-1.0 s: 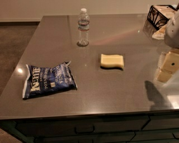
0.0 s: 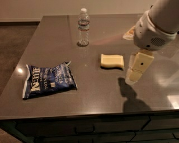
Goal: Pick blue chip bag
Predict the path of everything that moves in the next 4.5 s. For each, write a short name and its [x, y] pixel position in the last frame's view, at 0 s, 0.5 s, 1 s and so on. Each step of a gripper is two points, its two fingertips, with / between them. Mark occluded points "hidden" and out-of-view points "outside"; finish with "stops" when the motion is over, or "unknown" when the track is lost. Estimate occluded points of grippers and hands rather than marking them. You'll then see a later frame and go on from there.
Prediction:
blue chip bag: [49, 80] [49, 80] [49, 80] [49, 80] [49, 80] [49, 80] [49, 79] [49, 76] [50, 72] [48, 68]
robot gripper: [129, 84]/[129, 69] [102, 83]/[102, 68] [78, 85]/[79, 68] [67, 90]/[68, 71] [61, 95]/[61, 74] [59, 94]/[59, 75] [57, 87]/[57, 76] [55, 78]/[56, 74] [52, 69]/[54, 66] [50, 62]/[52, 60]

